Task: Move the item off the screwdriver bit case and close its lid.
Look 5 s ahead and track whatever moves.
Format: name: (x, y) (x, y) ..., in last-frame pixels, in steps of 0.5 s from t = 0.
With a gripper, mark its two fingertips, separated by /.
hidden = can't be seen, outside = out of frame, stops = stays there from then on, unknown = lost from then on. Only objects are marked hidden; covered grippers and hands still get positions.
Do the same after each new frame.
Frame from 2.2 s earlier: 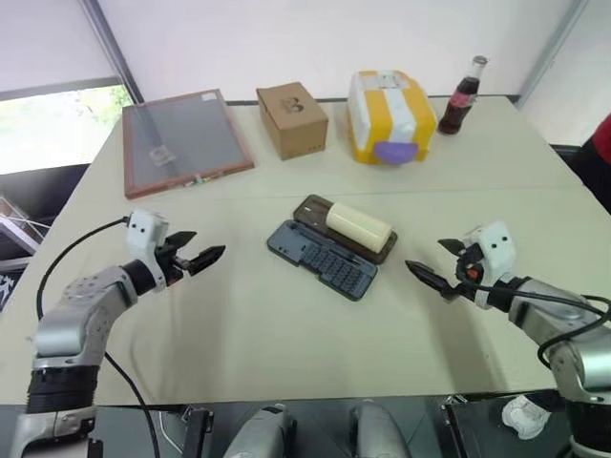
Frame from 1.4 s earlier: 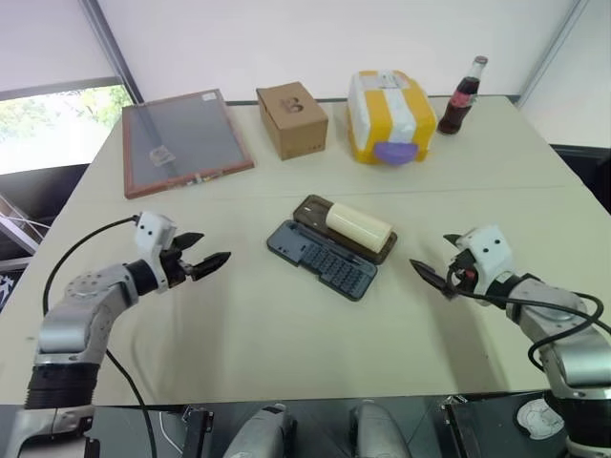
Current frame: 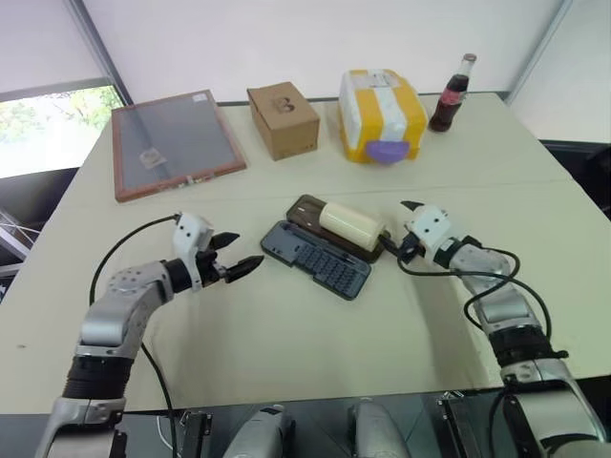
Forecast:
cream cylindrical roll: (357, 227) (393, 201) (437, 169) (481, 192) (483, 212) (487, 214) stops
dark screwdriver bit case: (328, 246) (328, 246) (328, 246) (328, 246) (328, 246) (328, 246) (328, 246) (328, 246) (326, 242) (327, 257) (332, 294)
left gripper: (264, 257)/(240, 235) (267, 254)/(242, 231) (267, 250)/(242, 226) (279, 251)/(255, 226) (287, 255)/(263, 230) (286, 254)/(263, 230) (280, 256)/(257, 232) (266, 263)/(246, 235) (264, 265)/(242, 239) (267, 271)/(245, 244) (276, 282)/(257, 251)
right gripper: (377, 236)/(400, 202) (406, 213)/(422, 191) (447, 187)/(457, 177) (487, 204)/(497, 197) (481, 214)/(528, 197) (479, 231)/(540, 209) (453, 241)/(501, 219) (391, 218)/(430, 189) (362, 224)/(385, 200) (355, 229)/(363, 222) (348, 250)/(350, 243)

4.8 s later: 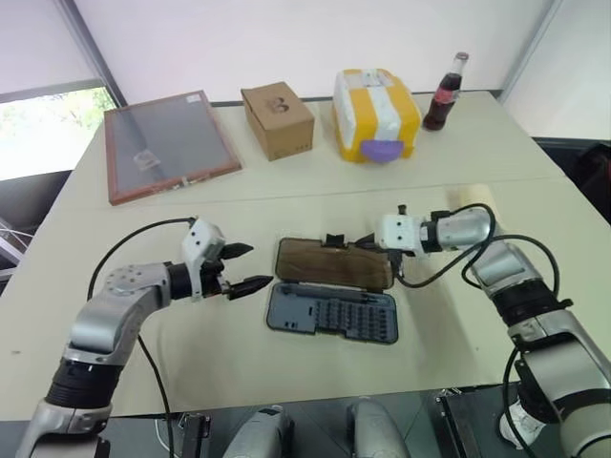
left gripper: (274, 278)/(254, 248) (277, 283)/(258, 253) (279, 286)/(259, 255) (285, 295)/(271, 273) (299, 316)/(297, 310) (300, 325)/(298, 322) (295, 331)/(293, 327) (293, 333)/(291, 329) (297, 322)/(295, 318) (290, 289)/(288, 284) (253, 224)/(251, 220)
right gripper: (354, 245)/(356, 241) (345, 254)/(346, 237) (339, 261)/(340, 229) (352, 253)/(369, 213) (368, 241)/(392, 206) (347, 251)/(366, 220) (350, 255)/(352, 248) (348, 254)/(350, 250) (347, 244)/(346, 240) (347, 237)/(346, 234) (351, 237)/(349, 233)

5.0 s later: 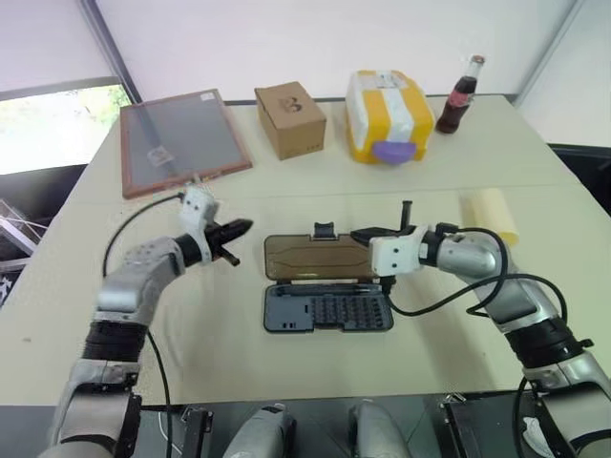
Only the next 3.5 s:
dark screwdriver bit case: (327, 283) (325, 280) (327, 281) (326, 288) (326, 296) (326, 302) (318, 305) (318, 305)
left gripper: (253, 224)/(251, 220) (281, 251)/(283, 245) (286, 236)/(290, 231) (300, 250)/(304, 246) (314, 264)/(317, 260) (325, 279)/(327, 275) (314, 282)/(316, 278) (314, 282)/(317, 278)
right gripper: (351, 237)/(349, 233) (347, 238)/(349, 224) (392, 260)/(416, 210) (365, 284)/(380, 250) (339, 309)/(344, 291) (317, 329)/(314, 323) (308, 331)/(305, 325) (307, 330)/(305, 324)

